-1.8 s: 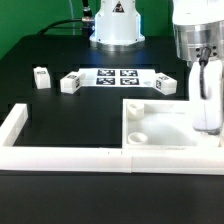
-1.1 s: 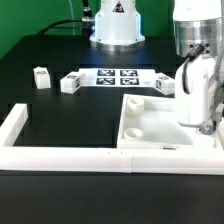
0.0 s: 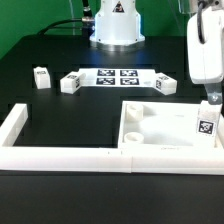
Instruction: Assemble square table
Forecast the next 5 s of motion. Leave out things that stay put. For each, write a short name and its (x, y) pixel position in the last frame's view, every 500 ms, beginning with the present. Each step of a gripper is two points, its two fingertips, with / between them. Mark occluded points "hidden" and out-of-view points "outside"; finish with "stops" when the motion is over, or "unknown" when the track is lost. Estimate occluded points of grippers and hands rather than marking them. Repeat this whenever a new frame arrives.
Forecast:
gripper: (222, 85)/(217, 100) outside (220, 65)/outside (205, 70)/outside (192, 67)/outside (184, 69)/(219, 67) (180, 72)/(212, 68) (174, 80)/(199, 74) (166, 80)/(191, 75) (162, 83)/(186, 79) (154, 86)/(177, 82)

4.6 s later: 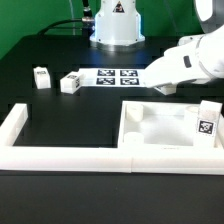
white table leg: (165, 83) (165, 83) (164, 83) (161, 74) (154, 55) (157, 51) (159, 47) (157, 50) (151, 63) (145, 77) (141, 89)
gripper: (161, 85)/(186, 81) (153, 86)/(176, 82) (159, 85)/(169, 83) (159, 85)/(169, 83) (143, 52)/(156, 50) (150, 58)/(163, 56) (158, 42)/(176, 38) (140, 59)/(159, 57) (124, 65)/(144, 66) (119, 74)/(138, 76) (129, 84)/(149, 85)

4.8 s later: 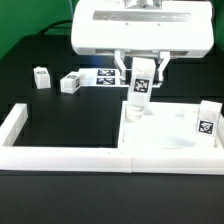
white table leg: (207, 124) (207, 124) (207, 124) (207, 124) (207, 124) (210, 120) stops
white table leg: (141, 85) (141, 93) (142, 101) (141, 109) (136, 110) (139, 117) (139, 117) (139, 117) (139, 117) (140, 117) (142, 117)
gripper: (129, 83)/(149, 84) (109, 84)/(129, 85) (128, 97)/(147, 96) (132, 108)/(150, 106) (126, 108)/(145, 107) (130, 117)/(148, 115) (125, 118)/(154, 116) (119, 119)/(160, 116) (120, 108)/(161, 103) (130, 113)/(171, 105) (130, 117)/(163, 111)

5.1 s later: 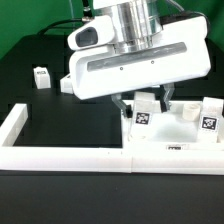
white table leg: (210, 120) (211, 122) (212, 125) stops
white table leg: (142, 117) (135, 117) (138, 120) (138, 120) (138, 120) (145, 122) (147, 123) (147, 123) (136, 124) (134, 122) (141, 118)
gripper: (130, 117)/(163, 111) (128, 116)/(145, 116) (135, 118)/(142, 122) (135, 117)/(141, 125) (130, 115)/(160, 119) (132, 118)/(175, 112) (131, 119)/(174, 113) (122, 123)/(165, 116) (127, 120)/(148, 119) (130, 117)/(147, 120) (147, 117)/(156, 123)

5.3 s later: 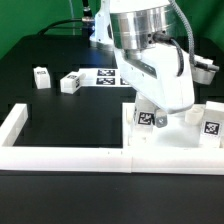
white table leg: (144, 118) (147, 119) (148, 118) (147, 118) (144, 118) (140, 118) (136, 119) (135, 119) (134, 119) (135, 119) (136, 119)
gripper: (149, 116)/(160, 125) (138, 110)/(162, 122) (135, 107)/(168, 115) (135, 113)/(162, 115) (140, 113)/(156, 117) (150, 115)/(155, 122) (141, 113)/(161, 121) (131, 115)/(168, 120) (118, 115)/(157, 116) (130, 114)/(146, 117) (143, 114)/(153, 121)

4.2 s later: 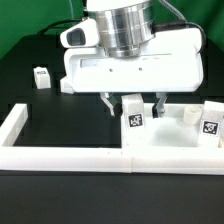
white table leg: (134, 119) (136, 119) (137, 119) (139, 120) (139, 120) (139, 120) (138, 120) (137, 120) (137, 120) (138, 120) (141, 121)
gripper: (121, 115)/(154, 116) (132, 114)/(147, 117) (146, 115)/(151, 123) (144, 114)/(154, 128) (132, 113)/(165, 121) (118, 117)/(160, 113) (127, 117)/(149, 115) (131, 116)/(147, 118) (134, 115)/(141, 120) (138, 115)/(140, 121) (122, 111)/(156, 115)

